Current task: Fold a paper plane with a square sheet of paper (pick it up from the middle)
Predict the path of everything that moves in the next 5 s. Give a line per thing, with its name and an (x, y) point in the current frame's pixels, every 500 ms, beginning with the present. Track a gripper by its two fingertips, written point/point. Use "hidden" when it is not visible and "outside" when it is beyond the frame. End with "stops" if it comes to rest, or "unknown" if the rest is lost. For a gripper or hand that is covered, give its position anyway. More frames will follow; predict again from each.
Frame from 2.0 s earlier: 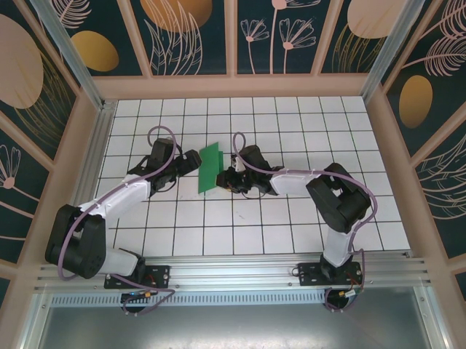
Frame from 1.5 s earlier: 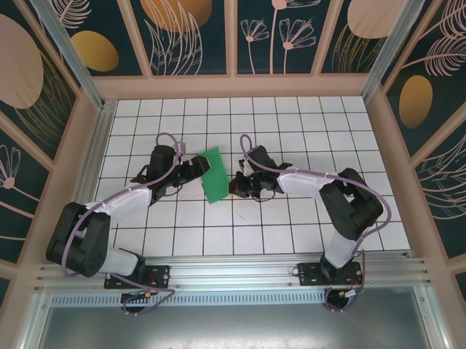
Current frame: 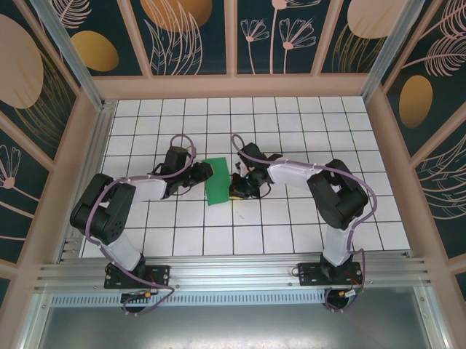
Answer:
robot's right gripper: (231, 197)/(231, 197) (230, 197)/(231, 197) (224, 188)/(225, 188) (214, 182)/(214, 182) (213, 184)/(214, 184) (214, 183)/(215, 183) (216, 183)/(216, 183) (217, 184)/(217, 184) (213, 182)/(219, 184) (215, 183)/(218, 184) (217, 184)/(218, 184)

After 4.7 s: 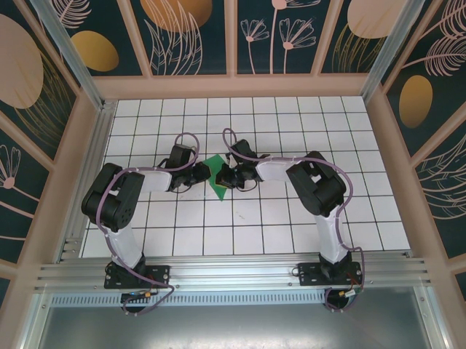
robot's right gripper: (217, 184)/(218, 184) (217, 184)/(217, 184) (217, 184)/(217, 184) (217, 184)/(217, 184) (217, 184)/(217, 184) (217, 184)/(217, 184) (217, 184)/(217, 184) (216, 179)/(217, 180) (225, 170)/(230, 172) (224, 175)/(230, 177) (223, 179)/(228, 180)

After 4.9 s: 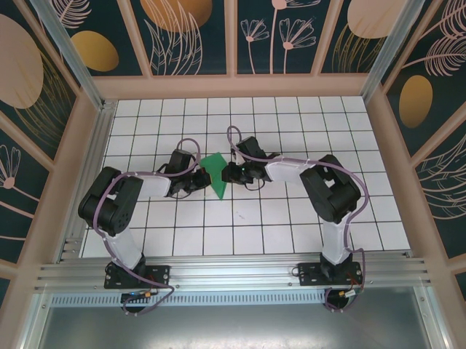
robot's left gripper: (210, 181)/(210, 181) (210, 181)/(211, 181) (211, 180)/(211, 180) (211, 180)/(211, 180) (211, 180)/(211, 180) (211, 179)/(211, 179) (211, 178)/(211, 178) (211, 178)/(211, 178) (211, 178)/(211, 178) (211, 177)/(212, 176) (207, 169)/(210, 168)
robot's right gripper: (223, 178)/(228, 179) (218, 181)/(221, 181) (216, 187)/(219, 187) (216, 189)/(219, 189) (216, 193)/(219, 193) (216, 195)/(219, 195) (217, 196)/(219, 197) (218, 192)/(221, 193) (218, 190)/(220, 191) (221, 193)/(222, 193) (221, 193)/(222, 193)

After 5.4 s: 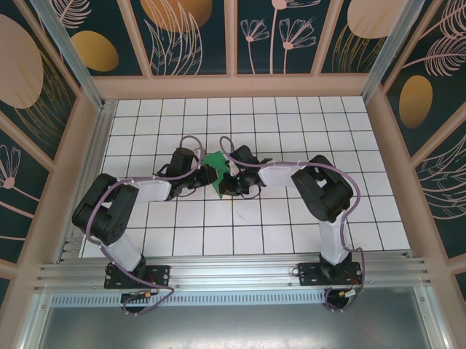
robot's right gripper: (221, 193)/(222, 193) (220, 193)/(221, 193) (219, 192)/(221, 192) (220, 178)/(220, 178) (221, 181)/(221, 181) (223, 174)/(223, 174) (223, 164)/(224, 164) (226, 164)/(226, 164) (220, 167)/(220, 167) (222, 172)/(223, 173) (227, 181)/(228, 181)

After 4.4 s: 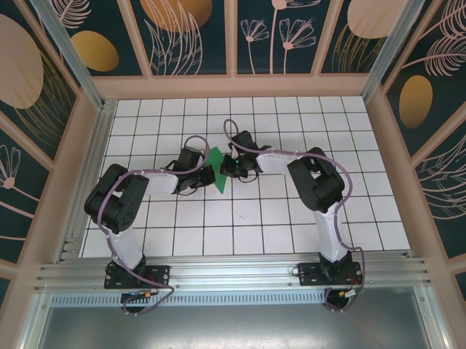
green paper sheet: (216, 167) (219, 172) (222, 175) stops
robot's left gripper: (212, 177)/(213, 177) (210, 179)/(213, 178) (221, 196)/(222, 195) (222, 196)/(222, 196) (221, 198)/(221, 198) (221, 198)/(221, 198) (221, 198)/(221, 198) (220, 198)/(221, 198) (220, 198)/(220, 198) (211, 186)/(217, 184) (205, 187)/(214, 185)
robot's right gripper: (222, 173)/(222, 173) (226, 178)/(226, 178) (227, 182)/(228, 182) (227, 182)/(228, 182) (225, 180)/(226, 180) (226, 190)/(227, 190) (226, 192)/(226, 192) (229, 183)/(230, 184) (240, 169)/(240, 169) (245, 149)/(258, 155) (234, 174)/(245, 178)

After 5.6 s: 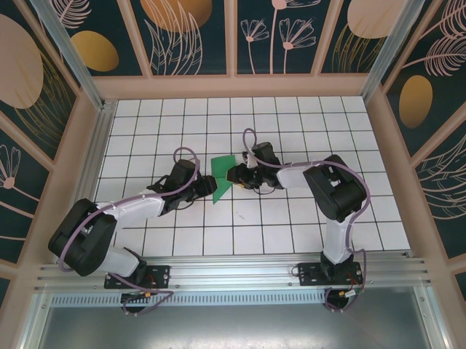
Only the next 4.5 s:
green paper sheet: (223, 176) (221, 175) (230, 176) (242, 182) (243, 184) (242, 184) (241, 184) (239, 184) stops
robot's left gripper: (206, 187)/(214, 184) (204, 187)/(213, 184) (205, 189)/(216, 188) (225, 194)/(233, 196) (230, 194)/(236, 196) (230, 196)/(236, 199) (231, 196)/(235, 198) (230, 198)/(231, 198) stops
robot's right gripper: (226, 178)/(233, 182) (225, 178)/(226, 179) (233, 180)/(234, 180) (246, 186)/(246, 187) (245, 189)/(245, 189) (243, 188)/(243, 189) (242, 188)/(243, 189) (240, 180)/(248, 188) (244, 177)/(250, 181) (242, 185)/(246, 187)

